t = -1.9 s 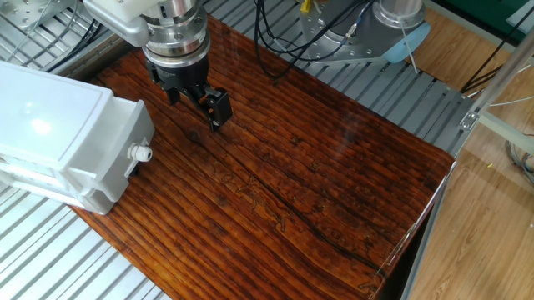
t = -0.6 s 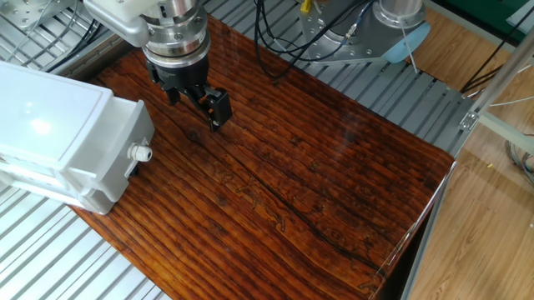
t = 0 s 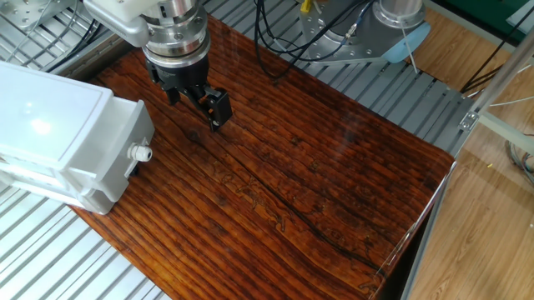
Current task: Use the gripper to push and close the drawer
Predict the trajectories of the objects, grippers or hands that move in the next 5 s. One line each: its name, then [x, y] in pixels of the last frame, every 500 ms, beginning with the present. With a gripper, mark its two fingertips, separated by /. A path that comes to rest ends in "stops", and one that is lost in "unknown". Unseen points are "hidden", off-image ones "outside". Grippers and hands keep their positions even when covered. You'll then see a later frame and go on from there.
gripper: [215, 122]/[178, 98] [215, 122]/[178, 98] [182, 127]/[181, 127] [174, 137]/[174, 136] [168, 142]/[168, 141] [160, 150]/[158, 142] [141, 144]/[139, 130] [134, 147]/[133, 129] [131, 157]/[131, 140] [132, 159]/[133, 143] [136, 153]/[136, 138]

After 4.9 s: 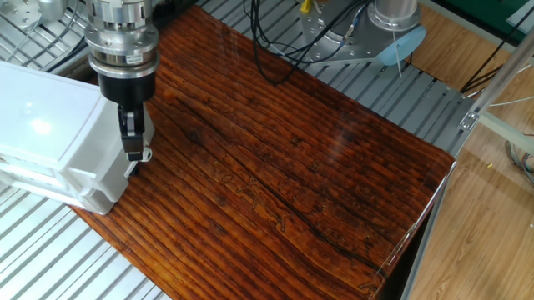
white plastic drawer with white knob: [72, 136] [70, 135] [69, 135] [65, 134] [62, 133] [58, 131] [55, 131] [55, 130] [52, 129] [45, 127] [40, 125]
gripper: [135, 155]/[135, 140] [136, 150]/[136, 135] [134, 151]/[134, 136] [132, 149]/[132, 134] [129, 146]/[127, 131] [125, 144]/[123, 129] [126, 143]/[124, 130] [127, 140]/[126, 130] [123, 138]/[122, 125] [114, 142]/[112, 128] [103, 137]/[100, 124]

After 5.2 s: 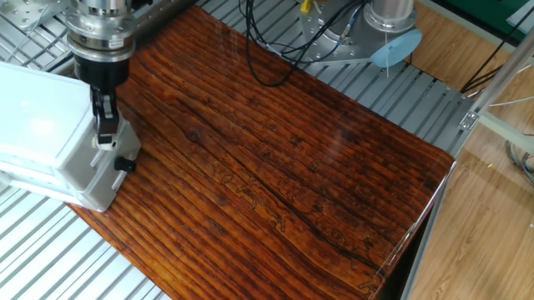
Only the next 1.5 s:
gripper: [104, 139]/[102, 127] [124, 142]/[124, 139] [170, 125]/[170, 124] [188, 129]/[187, 129]

